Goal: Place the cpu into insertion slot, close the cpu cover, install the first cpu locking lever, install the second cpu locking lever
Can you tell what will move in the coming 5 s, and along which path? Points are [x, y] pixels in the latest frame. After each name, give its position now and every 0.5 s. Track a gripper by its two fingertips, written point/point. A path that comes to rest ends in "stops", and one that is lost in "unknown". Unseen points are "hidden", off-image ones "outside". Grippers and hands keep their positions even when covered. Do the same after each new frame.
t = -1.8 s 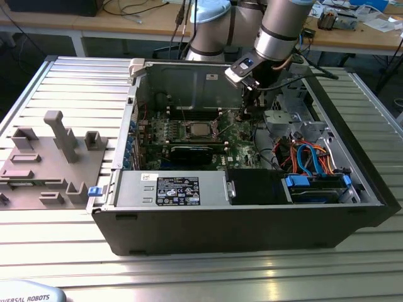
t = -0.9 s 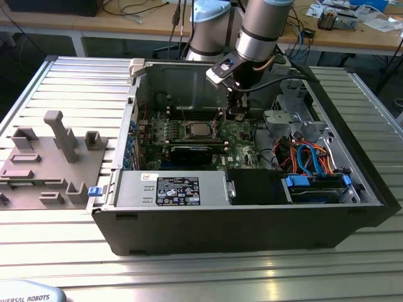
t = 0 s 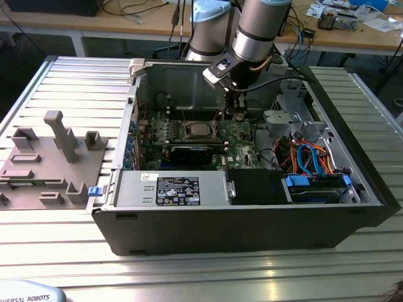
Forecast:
gripper: [227, 118]/[226, 118] [225, 118]/[225, 118] [223, 118]/[223, 118] [221, 118]/[221, 118] [218, 118]/[218, 118] [217, 118]/[217, 118] [216, 118]/[216, 118] [214, 119]/[214, 118] [212, 119]/[212, 119] stops

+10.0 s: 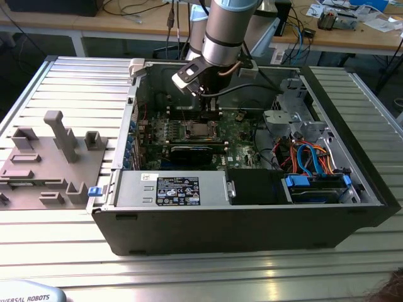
gripper: [202, 122]/[202, 122] [202, 122]/[202, 122] [202, 122]/[201, 122] [201, 123]/[201, 122] [200, 123]/[200, 123] [198, 125]/[198, 125] [196, 127]/[196, 127] stops

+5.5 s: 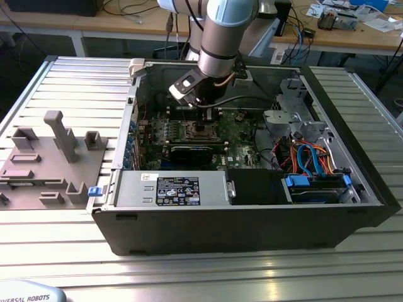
gripper: [199, 129]/[199, 129] [202, 128]/[202, 128] [204, 126]/[204, 126] [204, 124]/[204, 124] [204, 123]/[204, 123] [204, 123]/[204, 123] [204, 122]/[204, 122] [204, 121]/[204, 121] stops

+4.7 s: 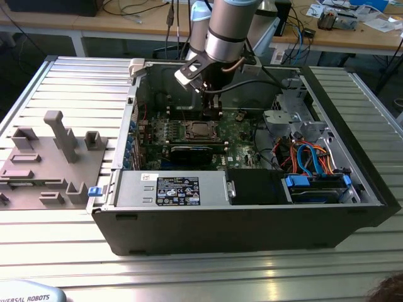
gripper: [204, 119]/[204, 119] [204, 118]/[204, 118] [205, 117]/[205, 117] [205, 114]/[205, 114] [205, 114]/[205, 114] [205, 114]/[205, 114] [205, 114]/[205, 114] [209, 114]/[209, 114] stops

